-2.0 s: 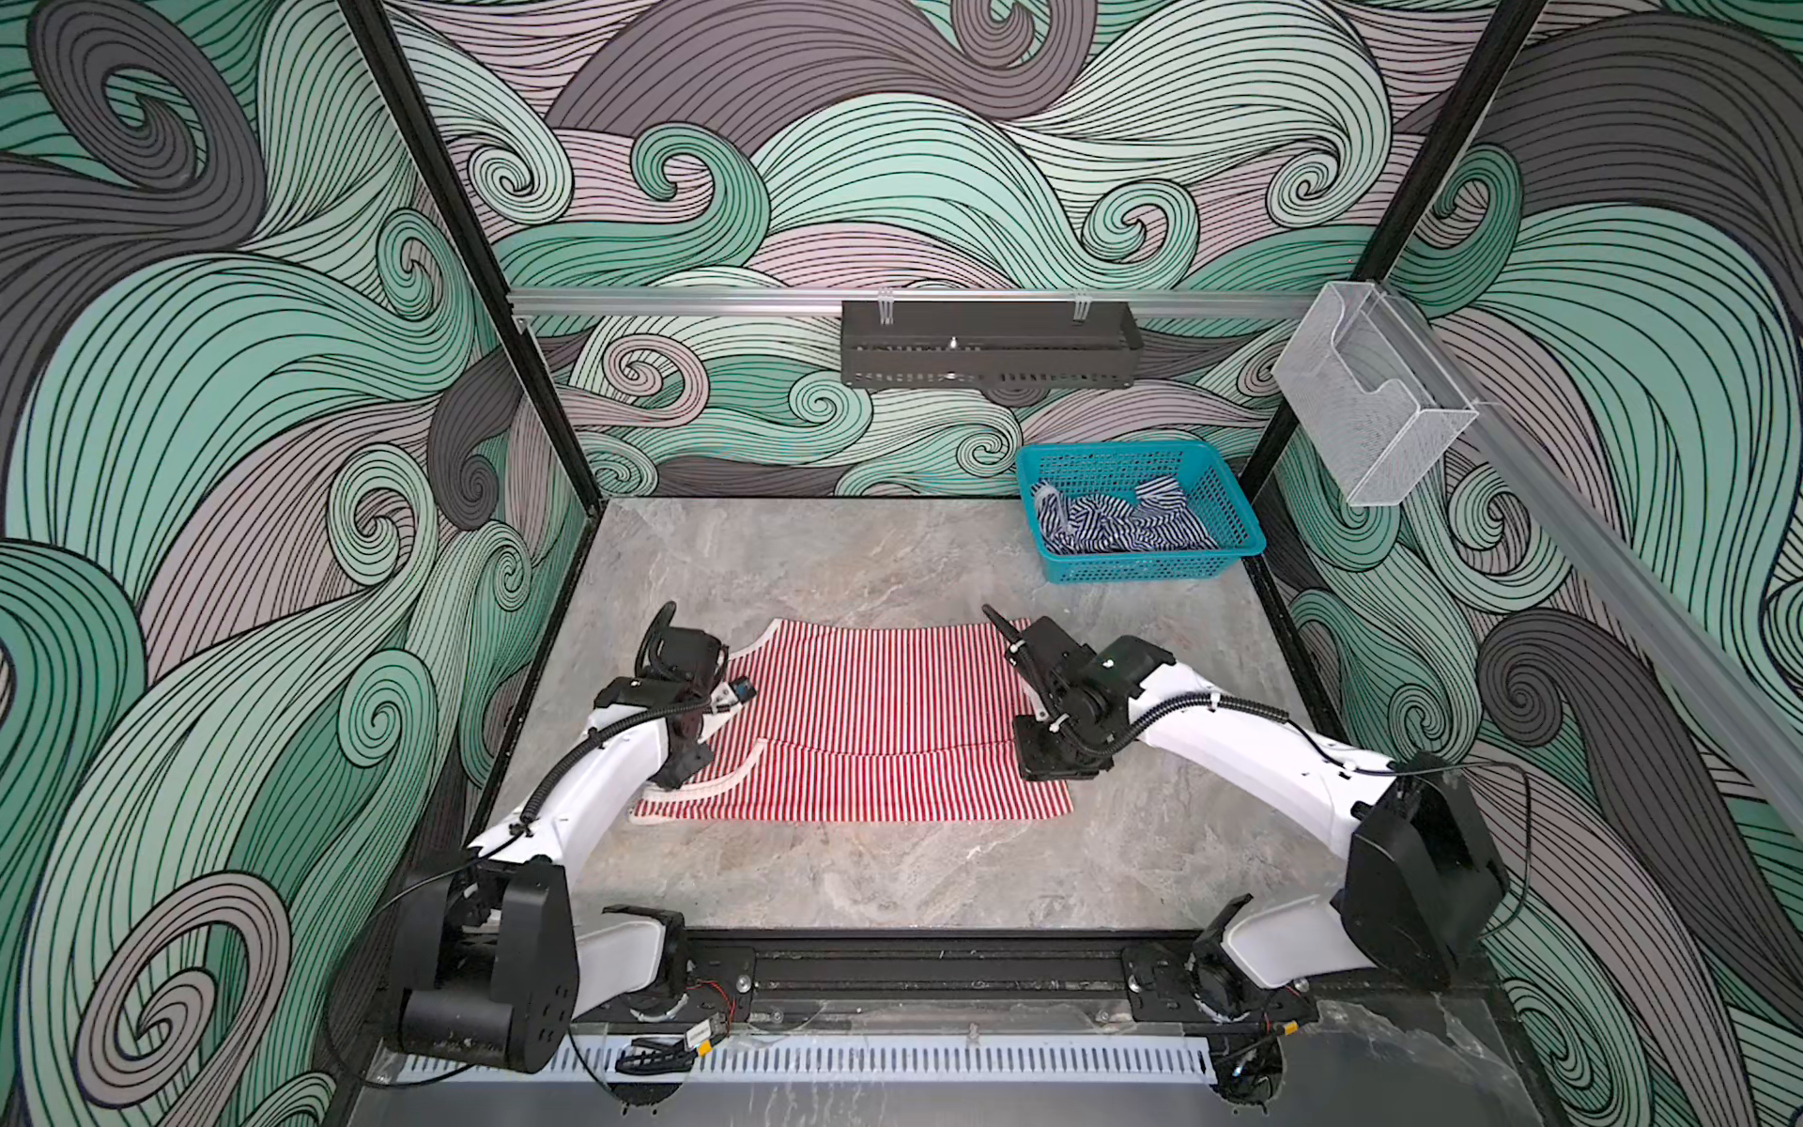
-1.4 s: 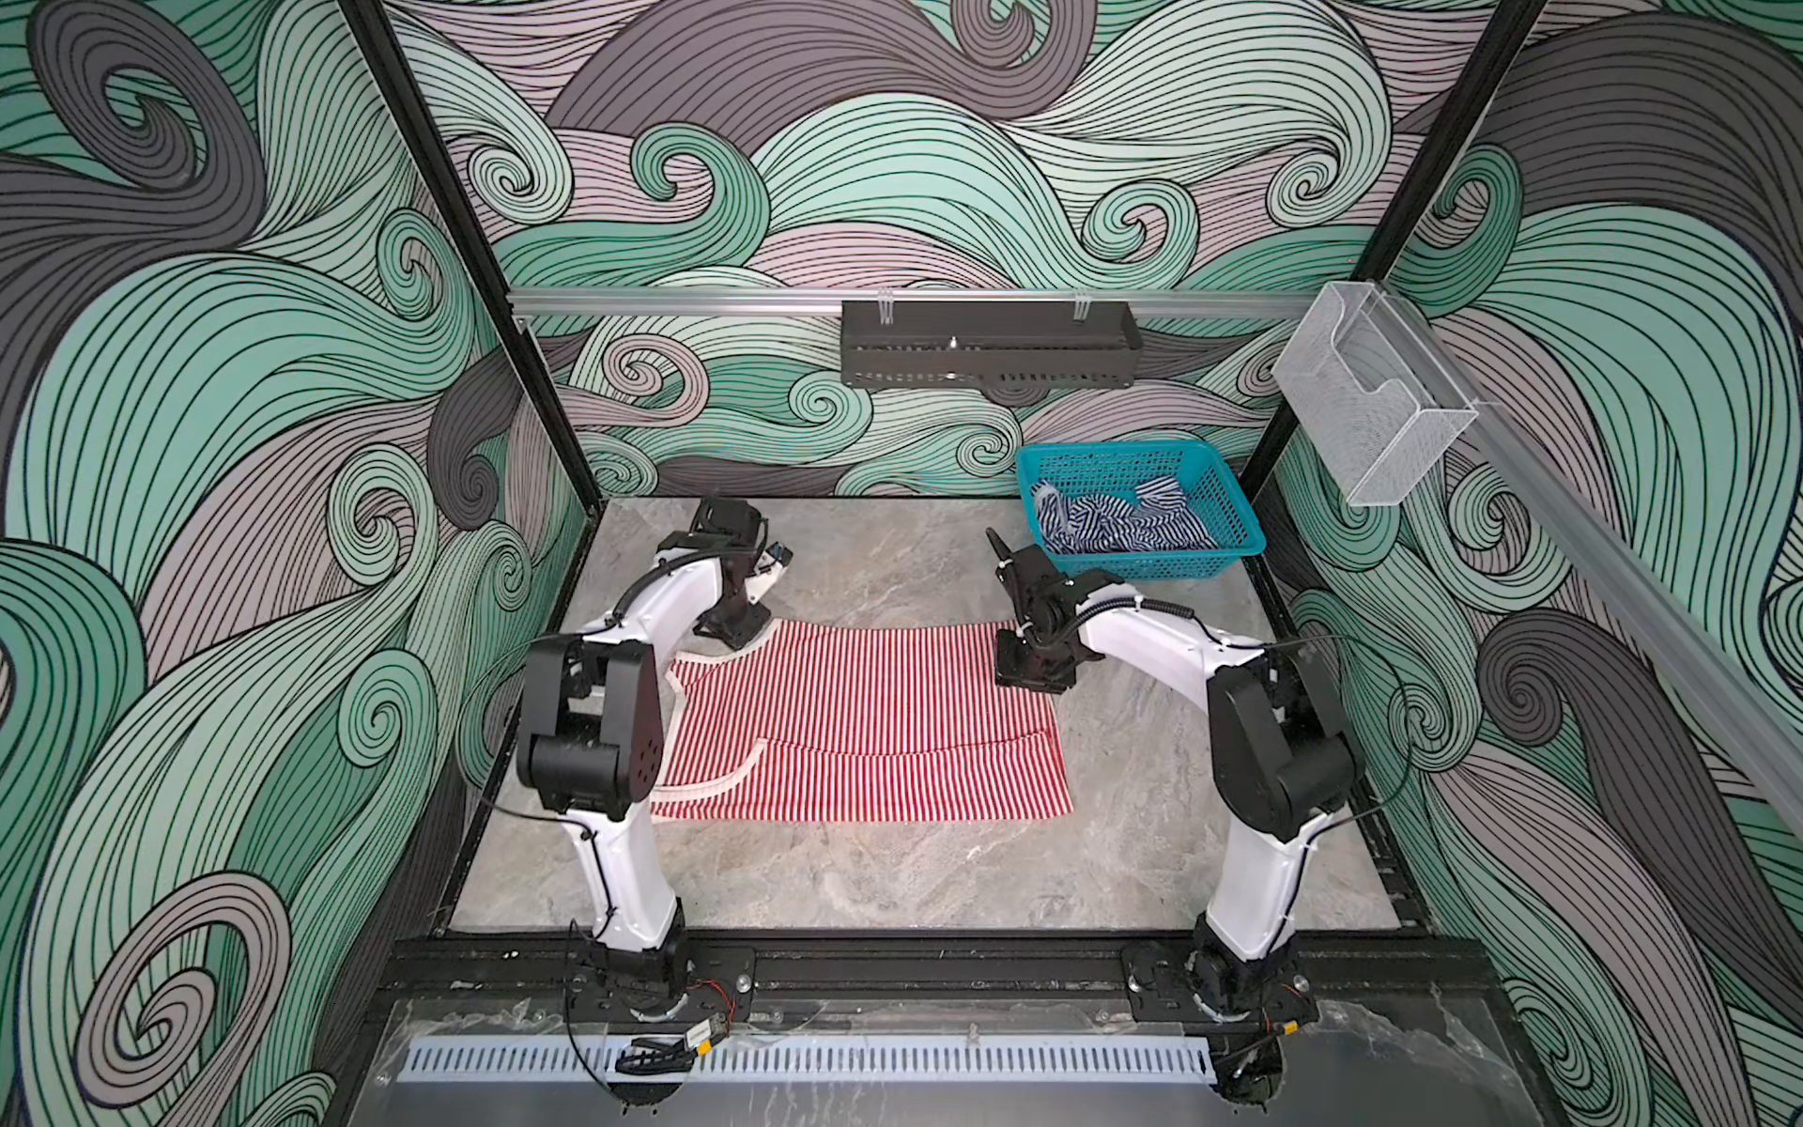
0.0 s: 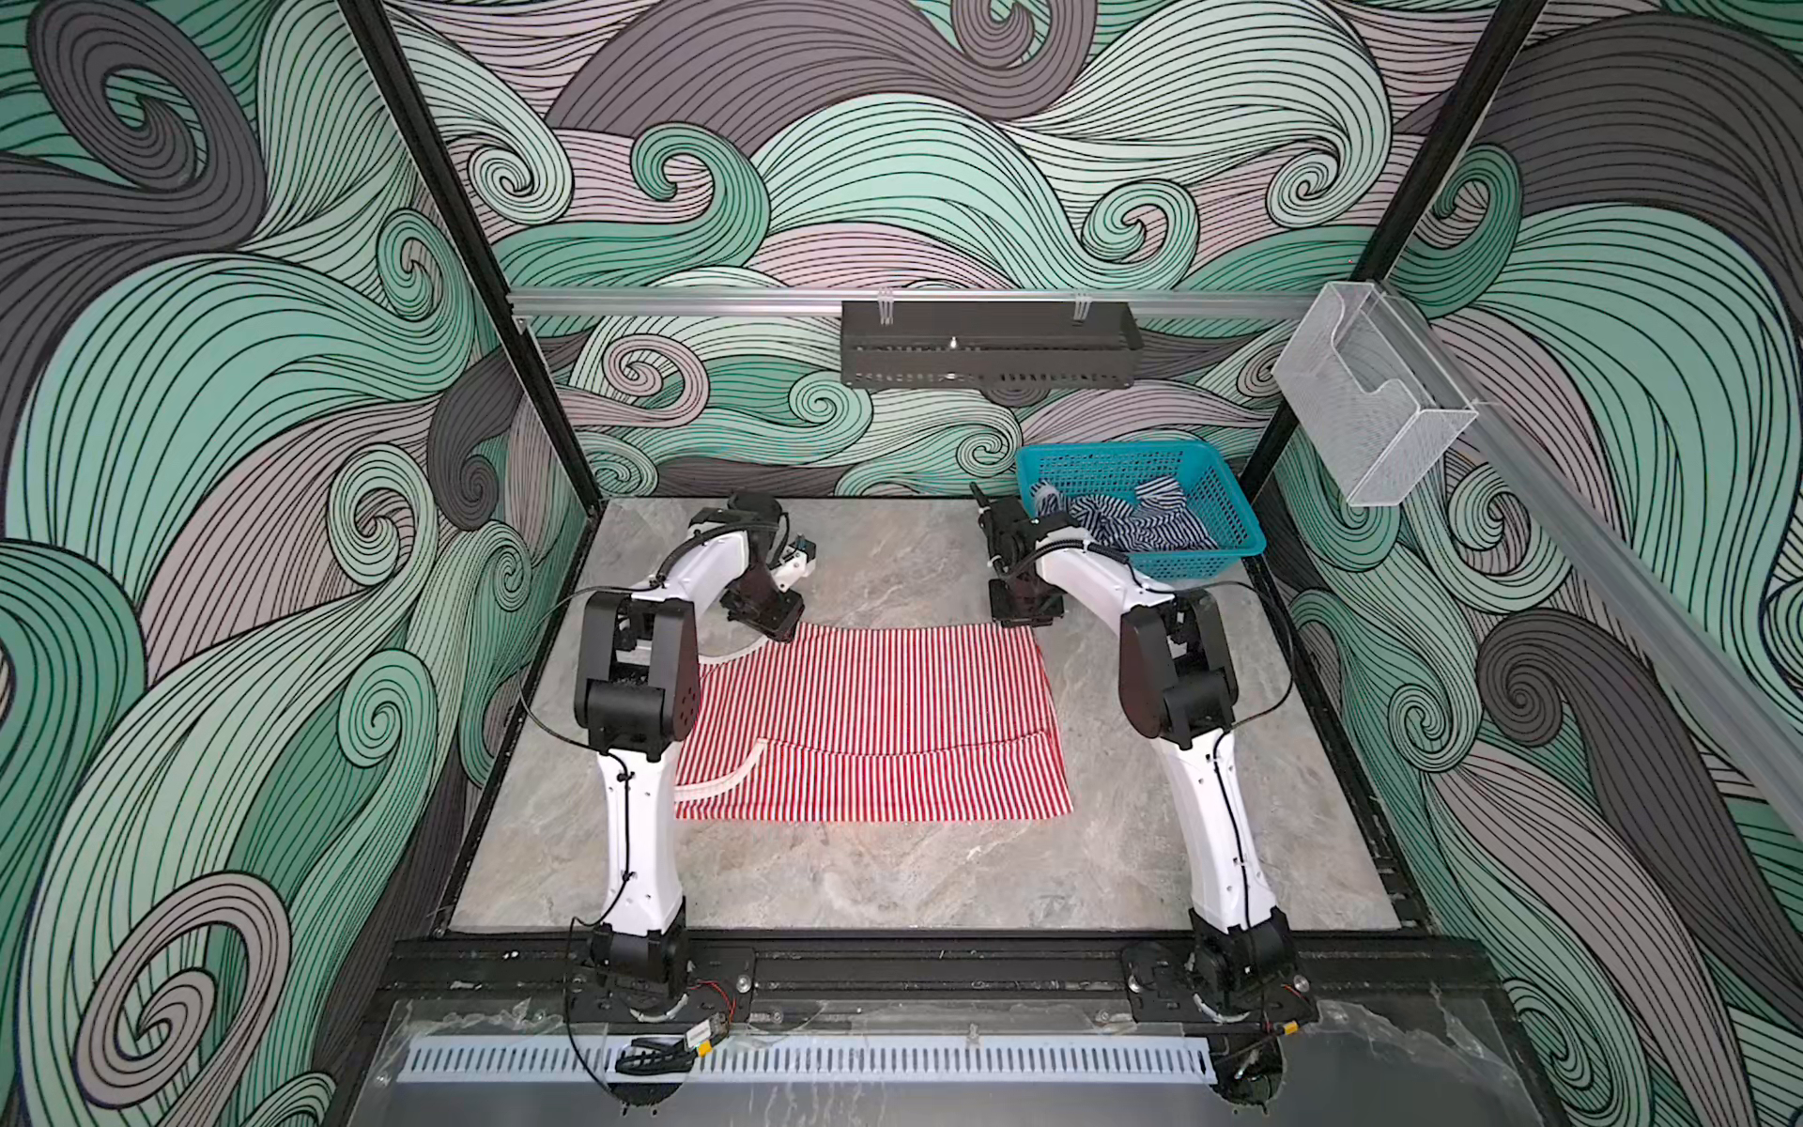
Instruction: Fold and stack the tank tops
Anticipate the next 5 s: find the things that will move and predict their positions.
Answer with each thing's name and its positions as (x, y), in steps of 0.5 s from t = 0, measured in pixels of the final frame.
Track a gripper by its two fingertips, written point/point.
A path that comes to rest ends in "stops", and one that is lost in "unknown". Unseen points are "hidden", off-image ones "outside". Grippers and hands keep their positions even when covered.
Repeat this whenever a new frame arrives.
red and white striped tank top: (859, 724) (859, 726) (859, 727) (859, 728) (859, 734) (860, 742) (862, 751) stops
robot's left gripper: (767, 626)/(793, 639) (768, 624)/(793, 637) (773, 614)/(796, 625) (783, 625)/(784, 626) (769, 645)/(770, 646) (764, 685)/(766, 686) (770, 717)/(772, 718) (764, 730)/(766, 731) (759, 735)/(768, 741) (735, 677)/(755, 692) (743, 621)/(770, 643)
robot's right gripper: (1015, 624)/(1032, 623) (1022, 625)/(1022, 625) (1018, 618)/(1019, 618) (1024, 628)/(1024, 628) (1040, 645)/(1040, 645) (1044, 669)/(1044, 669) (1044, 711)/(1044, 711) (1056, 730)/(1056, 730) (1053, 753)/(1069, 752) (1032, 712)/(1039, 712) (1021, 737)/(1021, 737)

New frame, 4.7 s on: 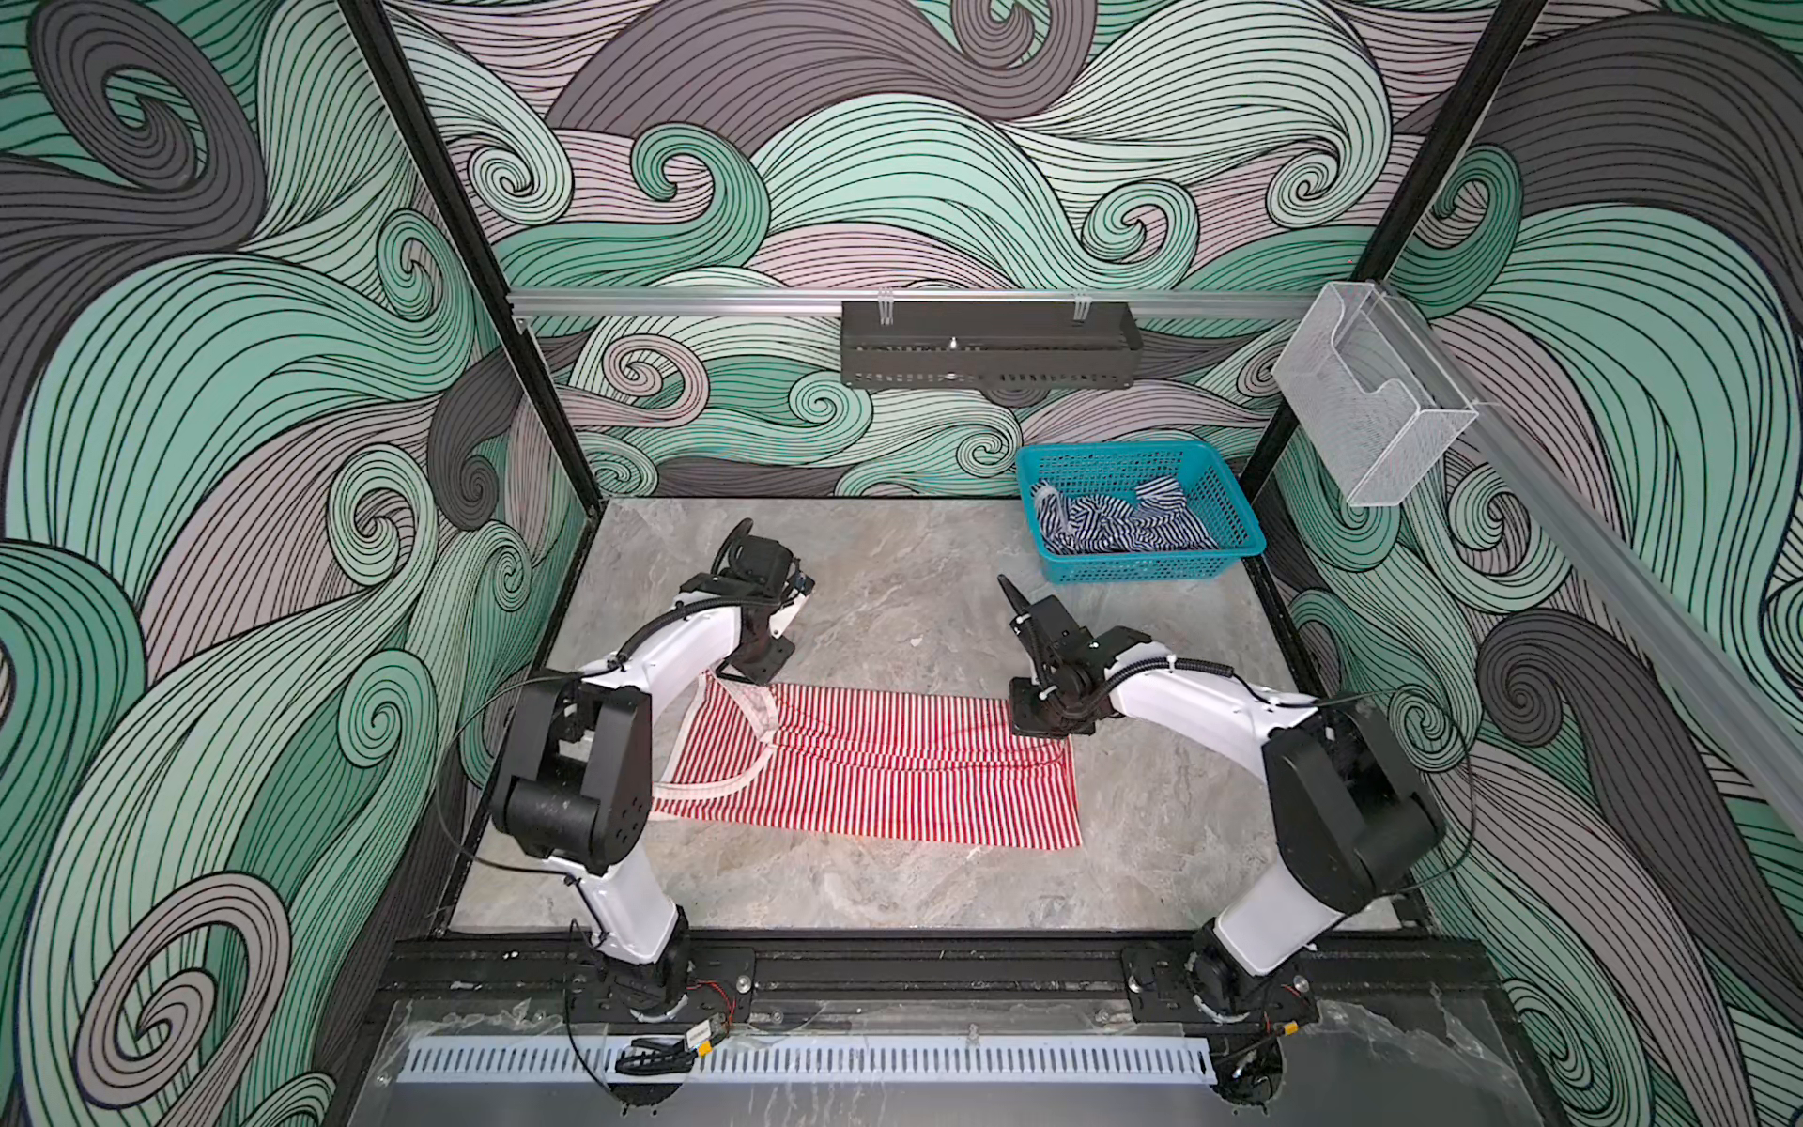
robot's left gripper: (740, 648)/(763, 666) (730, 619)/(758, 643) (715, 634)/(742, 660) (673, 675)/(702, 701) (668, 661)/(704, 681) (682, 667)/(711, 682) (692, 672)/(698, 676) (664, 676)/(666, 677) (655, 697)/(661, 699) (634, 714)/(665, 725) (710, 663)/(743, 679)

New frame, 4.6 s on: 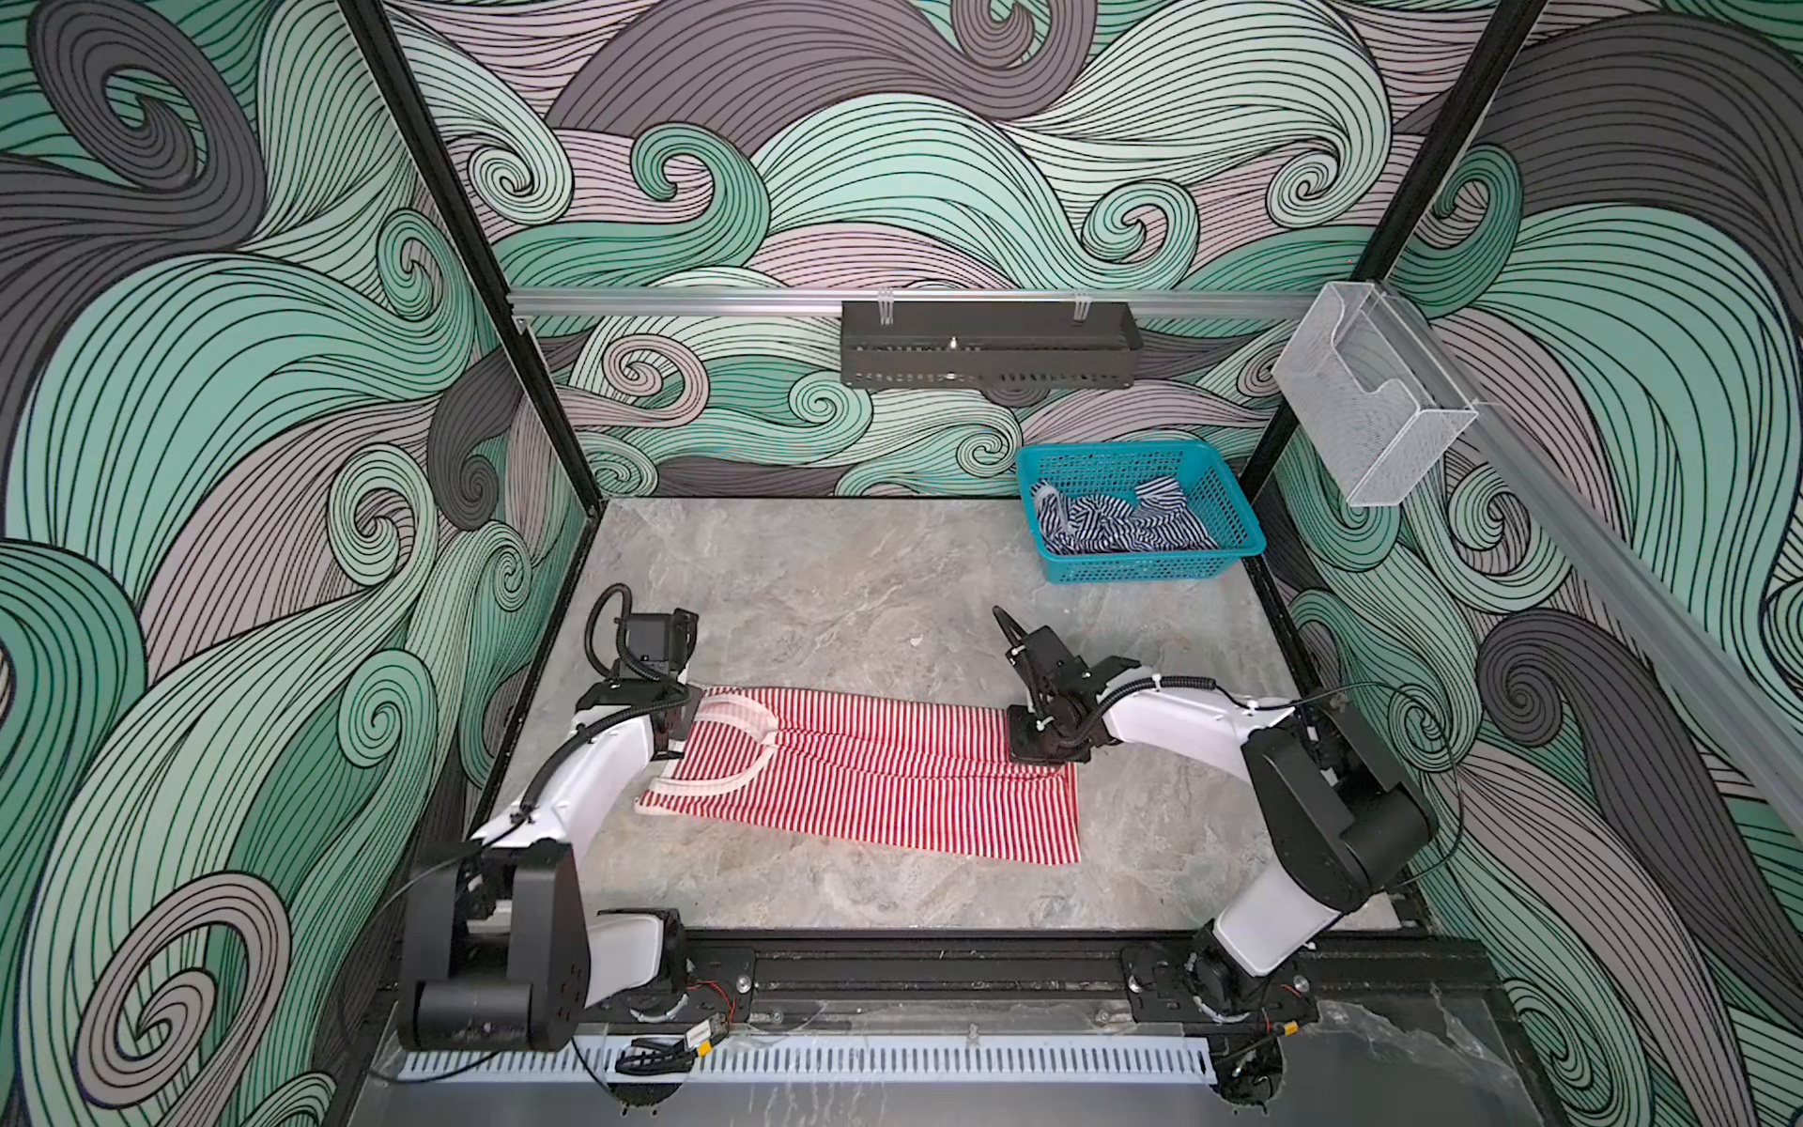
red and white striped tank top: (865, 772) (870, 774) (873, 777) (872, 765) (871, 755) (872, 746) (873, 738) (838, 699) stops
robot's left gripper: (630, 695)/(668, 707) (758, 661)/(787, 680) (808, 714)/(828, 737) (790, 725)/(809, 748) (802, 642)/(821, 670) (769, 621)/(793, 649) (765, 626)/(787, 654) (789, 562)/(807, 589) (773, 567)/(798, 597) (741, 699)/(778, 745) (753, 751)/(785, 797)
robot's right gripper: (1022, 753)/(1025, 753) (1019, 758)/(1032, 759) (1024, 758)/(1039, 759) (1022, 765)/(1040, 766) (1005, 753)/(1025, 755) (978, 782)/(1000, 781) (990, 754)/(1007, 755) (935, 807)/(950, 805) (932, 792)/(970, 790) (923, 796)/(953, 802) (913, 804)/(935, 810)

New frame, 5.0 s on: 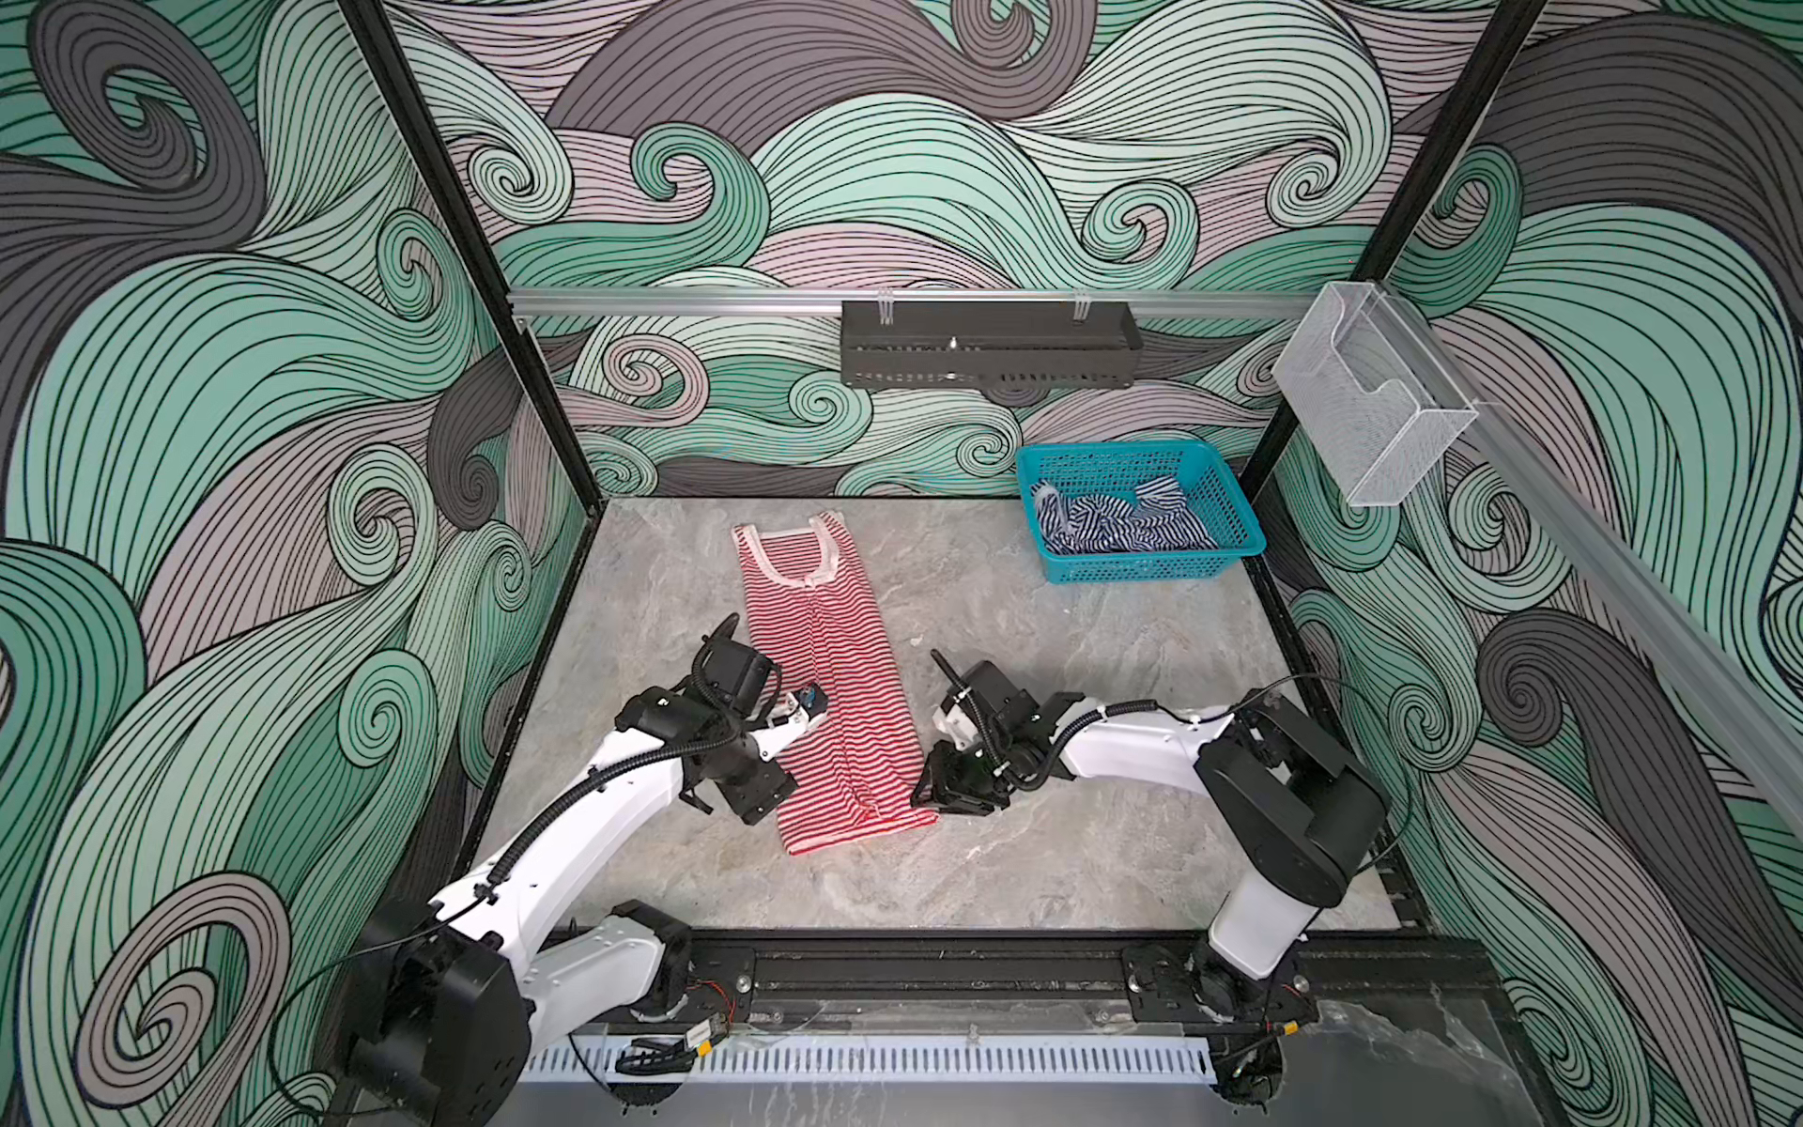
robot's left gripper: (753, 751)/(785, 797) (763, 761)/(793, 809) (786, 796)/(805, 843) (802, 836)/(807, 866) (808, 839)/(809, 842) (869, 852)/(869, 854) (881, 835)/(881, 837) (835, 721)/(836, 722) (808, 678)/(809, 679) (800, 674)/(801, 676) (776, 644)/(795, 664)
robot's right gripper: (913, 804)/(935, 810) (917, 808)/(917, 808) (914, 795)/(915, 795) (921, 790)/(921, 790) (926, 784)/(926, 784) (969, 795)/(969, 795) (986, 748)/(986, 748) (938, 671)/(938, 671) (899, 648)/(899, 648) (896, 637)/(897, 637) (876, 619)/(904, 629)

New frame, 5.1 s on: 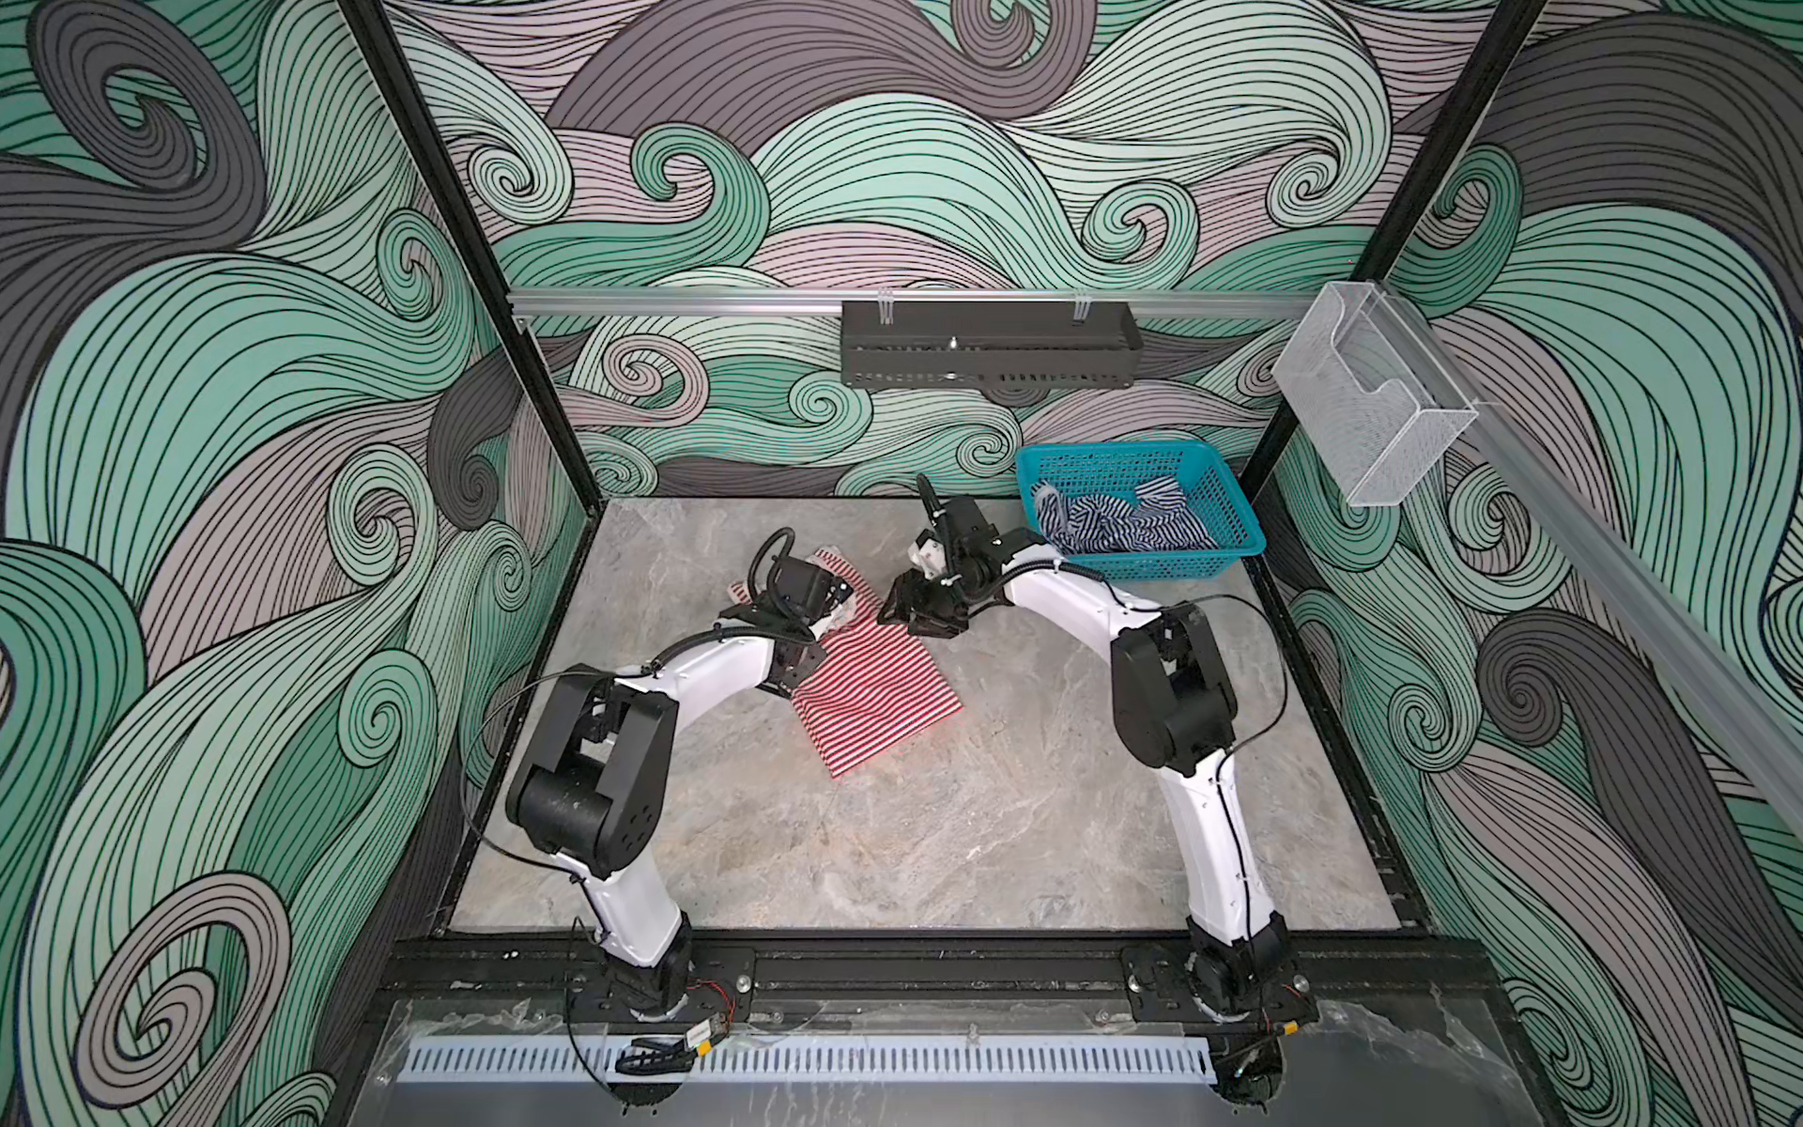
robot's left gripper: (770, 632)/(794, 656) (803, 647)/(820, 663) (783, 661)/(800, 678) (761, 656)/(783, 678) (792, 714)/(817, 754) (800, 727)/(824, 768) (796, 736)/(820, 777) (796, 741)/(819, 783) (793, 751)/(815, 793) (795, 749)/(814, 786) (800, 756)/(811, 779)
robot's right gripper: (879, 619)/(907, 629) (877, 635)/(877, 635) (889, 627)/(890, 627) (891, 631)/(917, 637) (918, 713)/(957, 726) (925, 711)/(946, 725) (923, 698)/(933, 708) (927, 715)/(927, 715) stops

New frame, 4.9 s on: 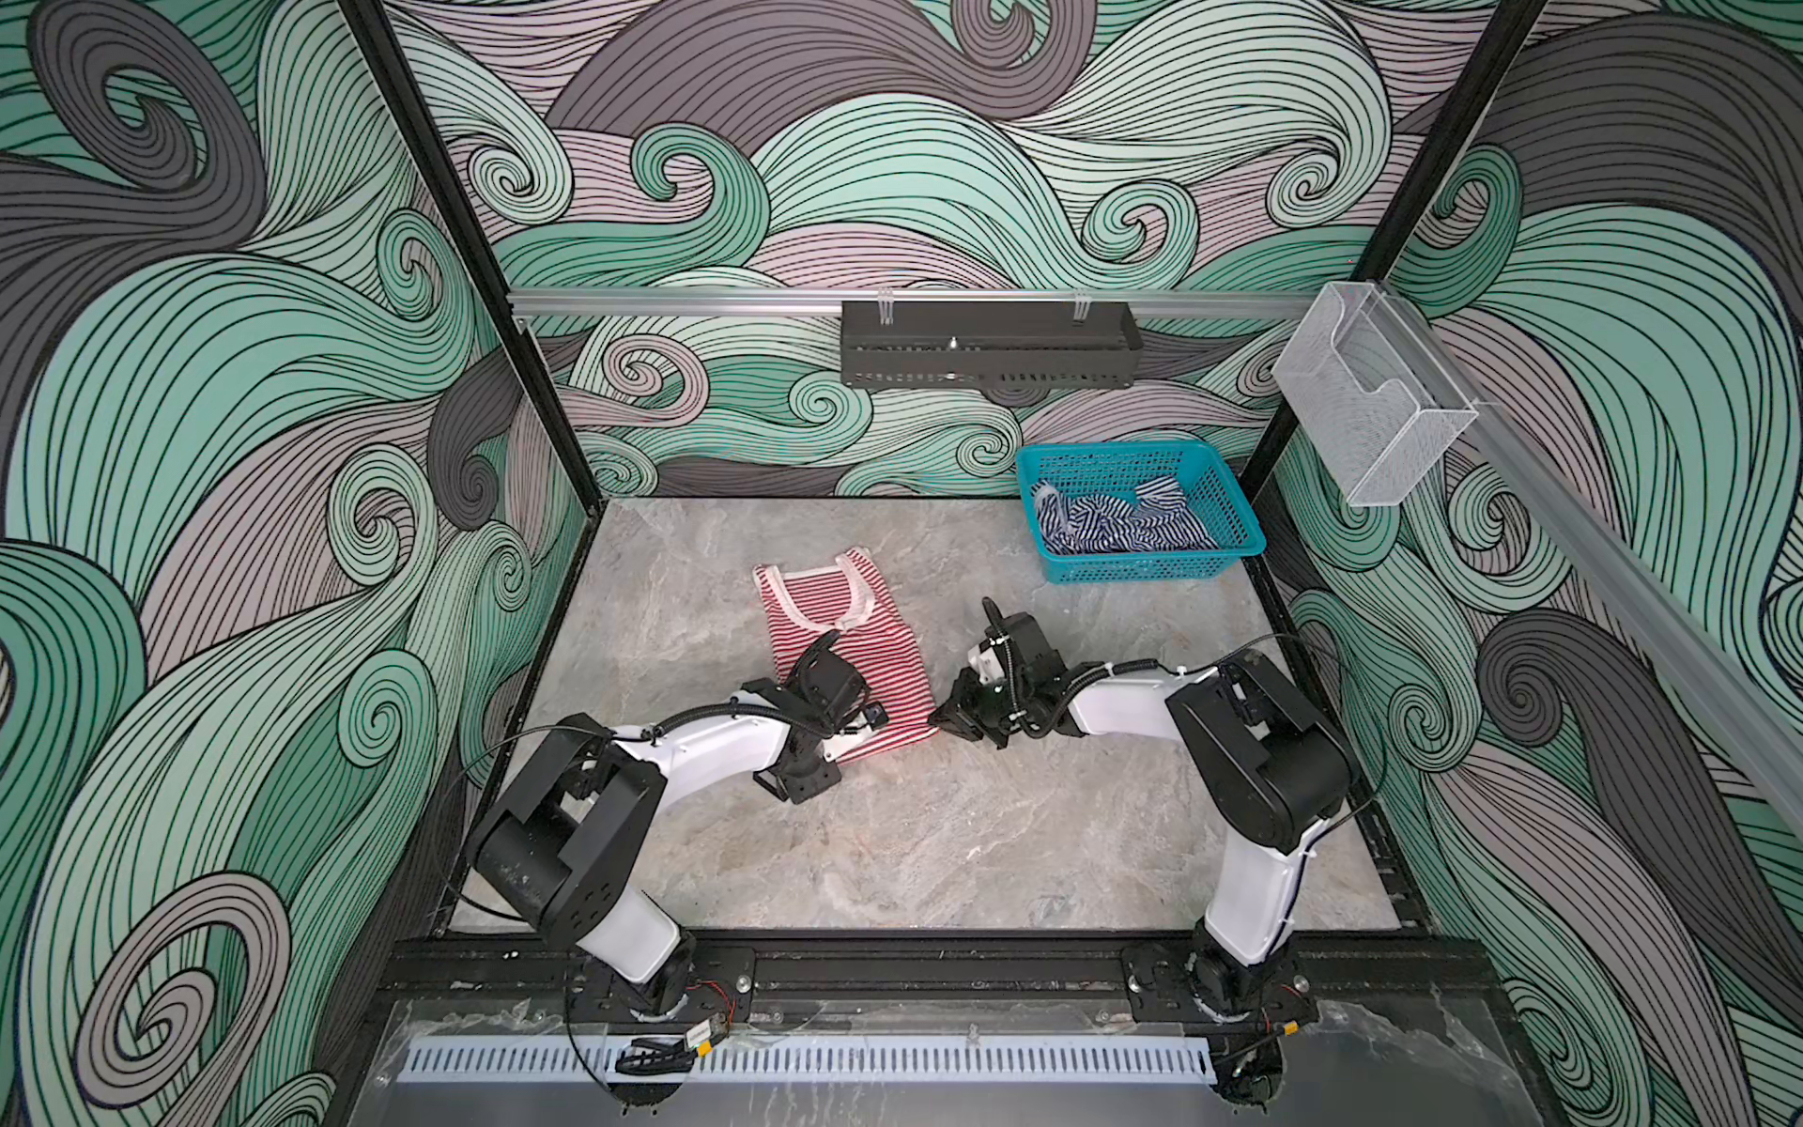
red and white striped tank top: (845, 659) (848, 662) (907, 709) (943, 737) (946, 717) (947, 708) (951, 698) stops
robot's left gripper: (799, 754)/(811, 778) (816, 773)/(817, 775) (880, 824)/(881, 826) (928, 821)/(928, 823) (870, 726)/(870, 728) (862, 696)/(863, 697) (876, 653)/(880, 657) (856, 645)/(868, 657) (885, 704)/(896, 719) stops
robot's right gripper: (931, 721)/(931, 721) (934, 710)/(934, 710) (976, 723)/(977, 723) (1012, 682)/(1013, 683) (959, 630)/(959, 630) (960, 634)/(960, 634) (979, 642)/(986, 647) (956, 634)/(964, 638) (984, 644)/(986, 645) (1014, 656)/(1020, 658) (968, 613)/(994, 621)

